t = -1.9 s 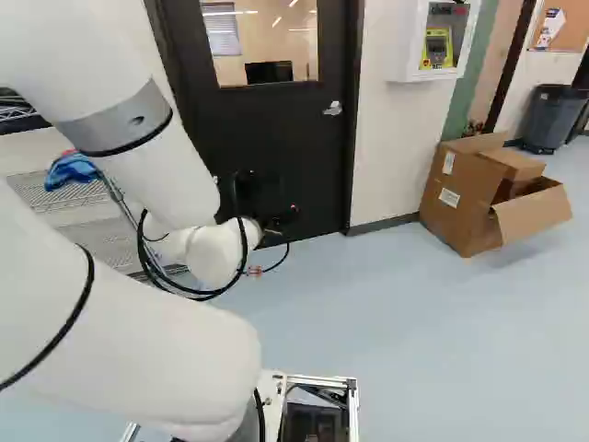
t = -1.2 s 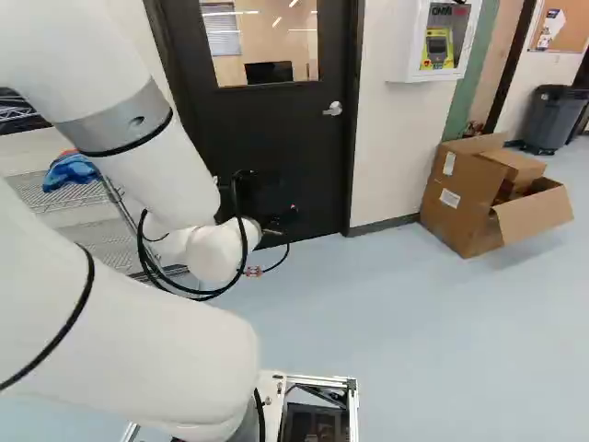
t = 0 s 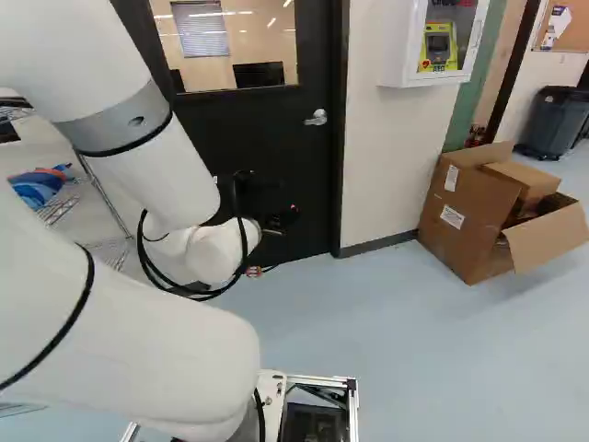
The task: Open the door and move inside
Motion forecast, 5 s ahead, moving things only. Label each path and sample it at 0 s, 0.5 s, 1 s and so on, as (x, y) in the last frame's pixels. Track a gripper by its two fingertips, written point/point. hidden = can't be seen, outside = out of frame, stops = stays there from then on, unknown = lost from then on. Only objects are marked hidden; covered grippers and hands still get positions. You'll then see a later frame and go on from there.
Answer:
black door with window: (243, 132) (235, 136) (227, 142) (218, 148) (210, 154) stops
black robot gripper: (292, 209)/(297, 212) (292, 209)/(297, 212) (292, 209)/(297, 212) (292, 209)/(297, 212) (292, 209)/(297, 212) (292, 199)/(298, 202) (293, 187)/(299, 189) (294, 173)/(300, 176) (296, 159)/(301, 162) (296, 148)/(302, 151) (296, 141)/(302, 143)

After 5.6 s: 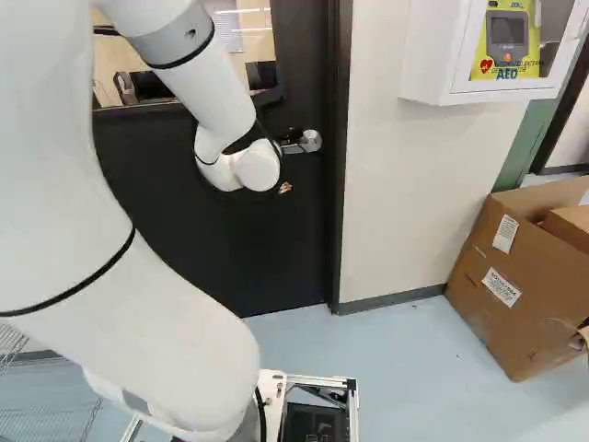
black robot gripper: (296, 132)/(302, 134) (296, 141)/(302, 143) (296, 153)/(302, 155) (296, 164)/(301, 166) (296, 174)/(301, 176) (294, 174)/(300, 176) (293, 166)/(299, 168) (292, 156)/(297, 158) (292, 142)/(297, 144) stops

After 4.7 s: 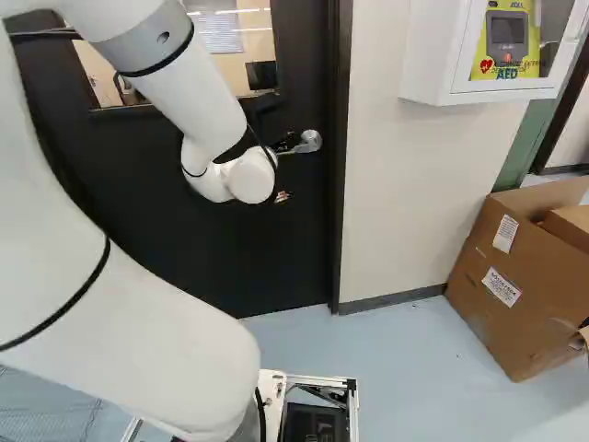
black robot gripper: (294, 135)/(299, 137) (295, 142)/(301, 143) (297, 148)/(302, 150) (299, 155)/(304, 157) (301, 165)/(307, 167) (303, 174)/(309, 176) (306, 175)/(312, 176) (309, 175)/(315, 177) (308, 173)/(313, 175) (306, 171)/(312, 173) (301, 169)/(307, 171)

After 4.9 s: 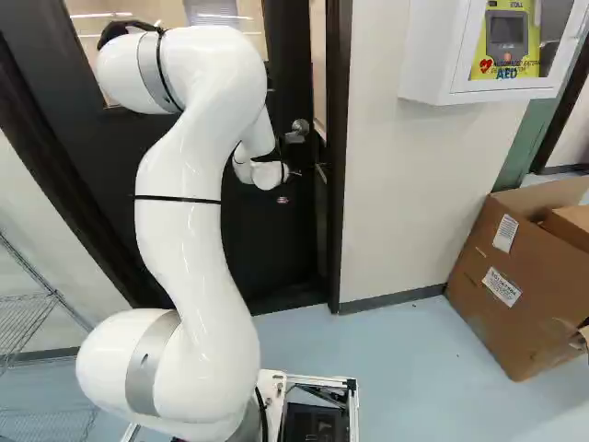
black robot gripper: (302, 169)/(307, 171) (298, 168)/(304, 169) (293, 166)/(298, 168) (289, 165)/(294, 167) (289, 166)/(294, 167) (291, 167)/(297, 169) (294, 168)/(300, 170) (292, 170)/(298, 172) (290, 173)/(295, 175) (288, 177)/(293, 179) (288, 182)/(294, 184)

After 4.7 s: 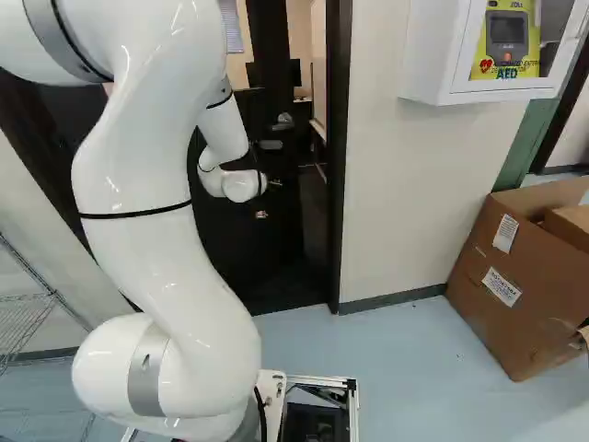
black door with window: (197, 146) (197, 146) (197, 146) (197, 146) (197, 146) (197, 146) (208, 145) (237, 143) (255, 144) (254, 148) (247, 154)
black robot gripper: (287, 179)/(293, 180) (289, 184)/(294, 186) (295, 191)/(301, 193) (305, 198)/(310, 201) (309, 203)/(314, 206) (313, 207)/(319, 211) stops

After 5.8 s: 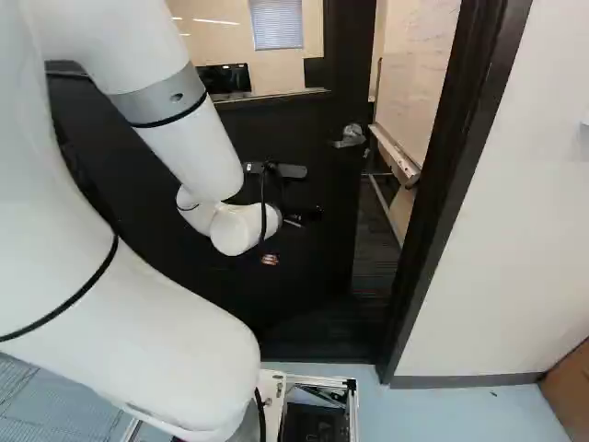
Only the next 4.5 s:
black door with window: (237, 163) (234, 166) (233, 168) (233, 168) (233, 168) (231, 166) (224, 164) (216, 163) (208, 162) (201, 161)
black robot gripper: (316, 210)/(321, 214) (316, 210)/(321, 214) (316, 210)/(321, 214) (316, 208)/(321, 212) (312, 207)/(318, 211) (304, 205)/(309, 208) (292, 200)/(298, 204) (281, 192)/(286, 196) (269, 183)/(274, 187) (257, 174)/(262, 178)

